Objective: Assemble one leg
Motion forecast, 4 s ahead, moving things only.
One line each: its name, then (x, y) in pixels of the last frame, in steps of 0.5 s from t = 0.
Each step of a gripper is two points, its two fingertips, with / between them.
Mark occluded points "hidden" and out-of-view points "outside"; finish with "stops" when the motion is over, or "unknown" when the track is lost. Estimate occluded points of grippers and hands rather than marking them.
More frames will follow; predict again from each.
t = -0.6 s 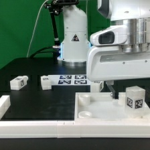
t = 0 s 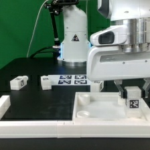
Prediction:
white table leg with markers: (133, 103) (134, 103) (134, 103) (135, 103) (135, 103) (135, 103) (131, 103) (124, 102) (118, 102)
white square tabletop: (111, 109) (111, 109) (112, 109) (112, 109) (112, 109) (112, 109) (108, 108) (103, 107) (98, 106)
gripper: (128, 97)/(141, 97) (127, 96)/(139, 98) (128, 95)/(137, 99) (129, 93)/(140, 99) (124, 94)/outside (121, 97)/outside (127, 97)/(146, 96) (129, 96)/(142, 97) (115, 94)/(126, 98)

